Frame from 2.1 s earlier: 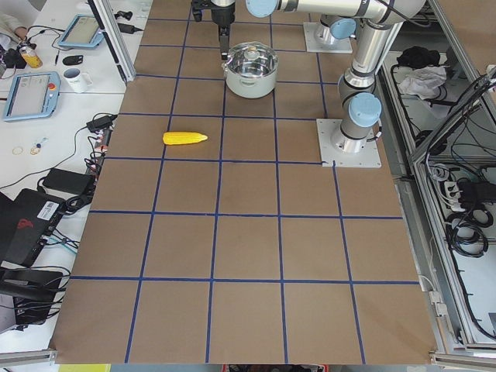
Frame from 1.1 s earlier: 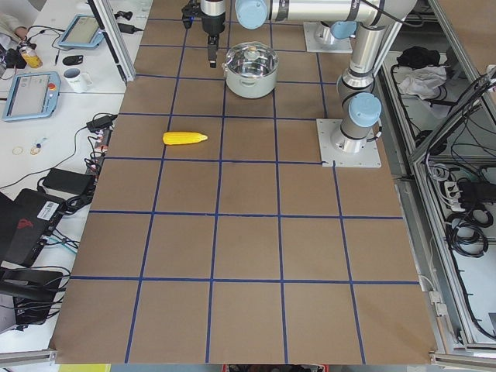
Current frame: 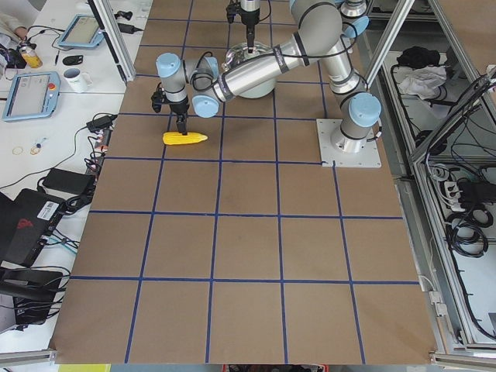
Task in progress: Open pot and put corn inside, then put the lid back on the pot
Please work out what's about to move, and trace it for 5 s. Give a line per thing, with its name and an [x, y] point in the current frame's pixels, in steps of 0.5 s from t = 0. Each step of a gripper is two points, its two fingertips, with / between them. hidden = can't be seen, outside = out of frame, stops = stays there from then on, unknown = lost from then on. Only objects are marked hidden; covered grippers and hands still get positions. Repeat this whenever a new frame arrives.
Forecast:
yellow corn cob: [184, 138] [184, 138] [184, 137] [183, 128] [184, 113] [193, 92] [205, 78] [219, 65] [232, 52] [241, 54] [249, 56]
glass pot lid with knob: [251, 58] [251, 58] [251, 58] [251, 58] [251, 55] [251, 45] [248, 32] [244, 18] [240, 5] stops
left gripper: [184, 136]/[184, 128] [184, 141]/[185, 132] [184, 143]/[185, 135] [183, 134]/[184, 127] [185, 119]/[186, 111] [194, 97]/[194, 90] [207, 83]/[207, 76] [221, 71]/[220, 64] [234, 58]/[233, 51] [243, 60]/[242, 53] [252, 62]/[250, 55]
right gripper: [250, 53]/[250, 46] [251, 56]/[251, 50] [252, 58]/[252, 52] [252, 57]/[252, 52] [252, 53]/[252, 48] [252, 42]/[252, 38] outside outside outside outside outside

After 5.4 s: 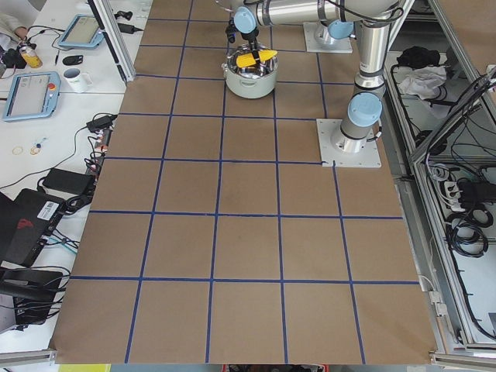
yellow corn cob: [256, 58] [255, 63] [254, 68] [253, 72] stops
glass pot lid with knob: [237, 1] [240, 13] [243, 25] [246, 37] [247, 44] [249, 50] [251, 56] stops
left gripper: [259, 64]/[257, 57] [247, 69]/[245, 62] [235, 74]/[234, 67] [224, 79]/[223, 72] [223, 76]/[222, 69] [222, 73]/[222, 67] [221, 70]/[221, 64] stops
right gripper: outside outside outside [246, 35]/[246, 30] [248, 41]/[248, 37] [250, 48]/[249, 44] [252, 54]/[251, 50] stops

